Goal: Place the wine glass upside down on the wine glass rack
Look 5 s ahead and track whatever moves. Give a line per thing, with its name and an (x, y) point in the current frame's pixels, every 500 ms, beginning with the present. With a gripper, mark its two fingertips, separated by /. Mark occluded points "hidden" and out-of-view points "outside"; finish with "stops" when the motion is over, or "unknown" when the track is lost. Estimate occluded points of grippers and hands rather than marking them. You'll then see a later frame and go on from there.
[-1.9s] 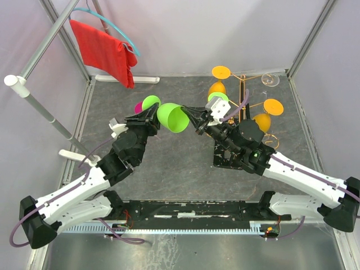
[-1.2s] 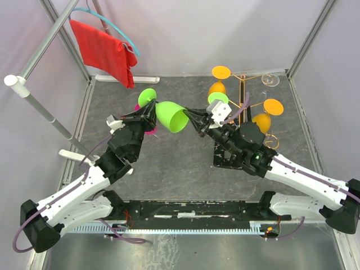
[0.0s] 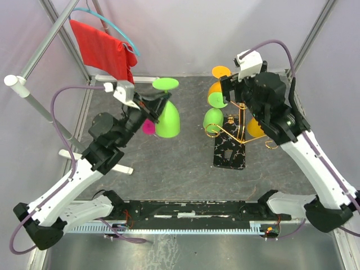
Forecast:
green wine glass: (167, 113) (189, 149) (205, 166) (210, 158) (215, 150) (214, 143) (205, 139) (203, 142) (210, 144) (206, 141) (206, 141)
robot's left gripper: (170, 92)/(170, 92) (199, 146)/(199, 146) (211, 161)/(211, 161) (222, 153)/(222, 153) (227, 143)/(227, 143) (218, 132)/(218, 132) (208, 128)/(208, 128) (206, 134)/(206, 134) (208, 133)/(217, 142) (181, 135)/(194, 145) (142, 114)/(161, 115)
robot's right gripper: (224, 84)/(247, 75) (238, 82)/(261, 76) (241, 81)/(264, 76) (249, 85)/(273, 78) (259, 89)/(285, 82) (263, 92)/(290, 85) (262, 93)/(289, 86) (261, 94)/(287, 87) (259, 94)/(286, 87) (250, 92)/(275, 84) (241, 90)/(263, 83)

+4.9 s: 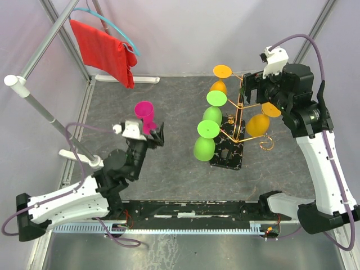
pink wine glass: (146, 116) hidden (146, 116) (146, 116) (146, 116) (144, 117) (139, 107) (132, 72) (157, 83) (163, 85) (163, 85)
robot's left gripper: (145, 119)/(164, 121) (142, 111)/(161, 116) (135, 112)/(153, 116) (141, 110)/(157, 114) (145, 109)/(157, 112) (154, 113)/(154, 113) (149, 104)/(149, 104) (136, 72)/(136, 72) (160, 84)/(160, 84) stops
robot's right gripper: (241, 89)/(264, 82) (246, 99)/(269, 93) (245, 103)/(267, 97) (244, 103)/(266, 97) (242, 103)/(263, 96) (242, 103)/(263, 96) (239, 100)/(259, 94) (224, 90)/(240, 87) (202, 83)/(217, 77) (190, 87)/(203, 82) (187, 88)/(193, 86)

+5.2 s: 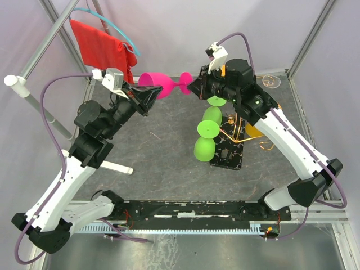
pink wine glass: (163, 85) (171, 91) (179, 98) (174, 115) (164, 119) (163, 122) (161, 118) (176, 124) (216, 156) (238, 166) (247, 157)
robot's left gripper: (162, 86)/(162, 86) (139, 95)/(158, 102) (136, 93)/(157, 102) (164, 97)/(176, 107) (171, 103)/(177, 108) (176, 109)/(176, 109) (167, 103)/(167, 103) (197, 99)/(197, 99) (234, 155)/(234, 155) (247, 160)/(247, 160) (254, 150)/(254, 150)
robot's right gripper: (188, 86)/(188, 86) (200, 82)/(200, 82) (204, 83)/(204, 83) (193, 96)/(193, 96) (183, 98)/(183, 98) (183, 102)/(185, 98) (200, 103)/(216, 86) (225, 77)/(248, 64) (286, 83)/(313, 85) (284, 92)/(311, 95) (287, 103)/(314, 106)

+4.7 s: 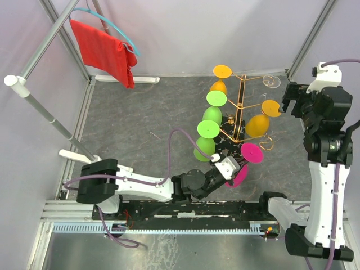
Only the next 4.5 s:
pink wine glass: (242, 165) (250, 153) (257, 153) (261, 158) (258, 157) (258, 154) stops
robot's left gripper: (249, 158)/(249, 158) (254, 144)/(254, 144) (263, 146)/(263, 146) (268, 153)/(268, 153) (254, 153)/(258, 159) (236, 150)/(251, 167) (225, 162)/(240, 181) (205, 108)/(226, 127) (192, 75)/(213, 87) (185, 70)/(207, 81)
robot's right gripper: (286, 96)/(313, 99) (287, 105)/(314, 108) (287, 108)/(315, 110) (287, 108)/(315, 110) (286, 109)/(314, 111) (282, 109)/(309, 110) (279, 106)/(305, 106) (276, 98)/(302, 98) (276, 105)/(301, 105) (292, 96)/(321, 100)

